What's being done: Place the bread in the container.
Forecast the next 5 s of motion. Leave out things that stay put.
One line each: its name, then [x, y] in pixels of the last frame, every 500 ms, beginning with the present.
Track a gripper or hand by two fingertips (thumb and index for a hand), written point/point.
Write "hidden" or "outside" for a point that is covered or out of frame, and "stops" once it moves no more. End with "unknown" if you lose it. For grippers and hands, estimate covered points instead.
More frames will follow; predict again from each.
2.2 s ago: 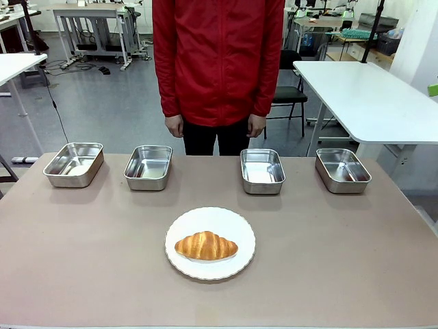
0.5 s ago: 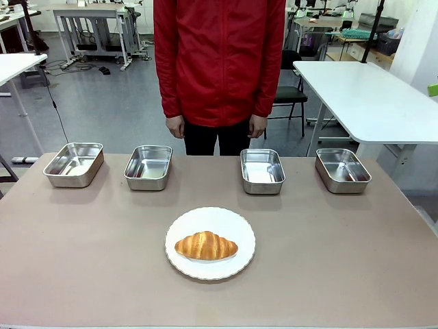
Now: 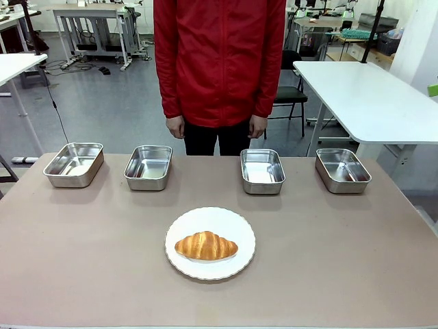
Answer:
hand on the left: [183, 136]/[179, 138] [147, 135]/[136, 137] [112, 133]/[92, 136] [113, 137]/[93, 143] stops
hand on the right: [249, 136]/[253, 138] [250, 136]/[254, 138] [250, 136]/[255, 138] [263, 135]/[267, 136] [279, 131]/[282, 134] [273, 130]/[276, 133] [256, 135]/[260, 137] [249, 136]/[253, 138] stops
robot's left gripper: outside outside outside outside outside outside [18, 70]/[16, 61] [102, 128]/[110, 115] [134, 221]/[155, 197] [135, 218]/[155, 194] [170, 232]/[183, 202]

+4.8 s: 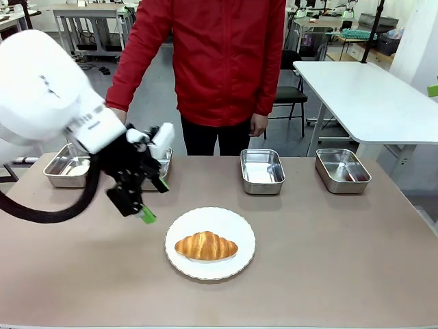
golden croissant: [206, 246] [206, 246] [206, 246] [206, 246] [206, 246] [207, 247] [207, 249] [207, 247] [201, 221] [163, 175] [93, 149]
robot's left gripper: [152, 221]/[167, 193] [187, 243]/[197, 213] [196, 252]/[206, 222] [198, 254]/[206, 223] [199, 261]/[206, 230] [205, 266]/[211, 236] [206, 264]/[210, 242] [207, 260]/[210, 243] [207, 249]/[209, 233] [166, 175]/[159, 160] [101, 160]/[84, 151]

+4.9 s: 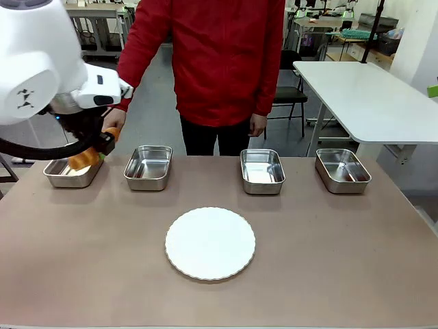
golden croissant: [94, 149] [88, 150] [75, 149] [68, 149] [70, 151] [77, 159] [79, 165] stops
hand on the left: [115, 136]/[92, 143] [115, 136]/[92, 143] [114, 136]/[92, 143] [114, 137]/[92, 143] [115, 137]/[92, 143] [115, 137]/[93, 143] [115, 137]/[94, 143] [116, 138]/[93, 140] [132, 138]/[113, 138] [157, 139]/[145, 139] [181, 140]/[178, 141]
robot's left gripper: [102, 156]/[86, 146] [101, 160]/[85, 150] [81, 153]/[65, 147] [79, 154]/[64, 150] [80, 156]/[65, 152] [85, 155]/[63, 150] [86, 154]/[60, 148] [87, 154]/[61, 148] [89, 148]/[63, 141] [80, 127]/[50, 117] [70, 143]/[35, 132]

